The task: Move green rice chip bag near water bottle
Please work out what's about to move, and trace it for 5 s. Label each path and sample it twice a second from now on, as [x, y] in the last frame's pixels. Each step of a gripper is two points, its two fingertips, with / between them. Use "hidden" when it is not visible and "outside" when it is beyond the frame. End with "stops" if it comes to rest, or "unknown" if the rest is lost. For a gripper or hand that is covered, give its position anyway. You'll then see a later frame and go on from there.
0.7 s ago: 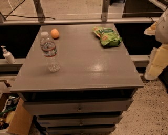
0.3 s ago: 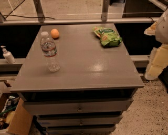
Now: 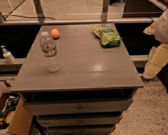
green rice chip bag: [108, 37] [108, 37] [108, 37] [108, 37] [108, 37] [108, 37] [108, 37] [108, 37] [108, 36] [109, 35] [107, 33]
robot gripper: [146, 77]/[144, 32] [134, 69]/[136, 31] [126, 62]/[131, 29] [119, 56]/[128, 27] [116, 52]/[127, 27] [114, 49]/[126, 26] [109, 44]/[123, 25] [107, 43]/[119, 27] [107, 42]/[114, 32] [109, 41]/[112, 35] [108, 38]/[112, 31]

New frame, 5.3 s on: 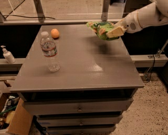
green rice chip bag: [104, 31] [99, 33] [93, 35] [87, 39] [79, 47] [71, 55] [67, 59] [67, 58] [67, 58] [71, 57] [73, 57]
clear water bottle: [50, 52] [50, 52] [50, 52] [49, 53] [48, 54] [46, 55] [46, 55] [45, 55] [45, 56] stops
robot gripper: [107, 35]/[110, 28] [103, 37]/[106, 30] [99, 40]/[102, 31] [94, 44]/[97, 34] [86, 52]/[89, 42] [79, 61]/[80, 50] [75, 65]/[75, 54] [74, 66]/[75, 56] [75, 67]/[75, 56] [81, 75]/[82, 50] [92, 71]/[95, 43]

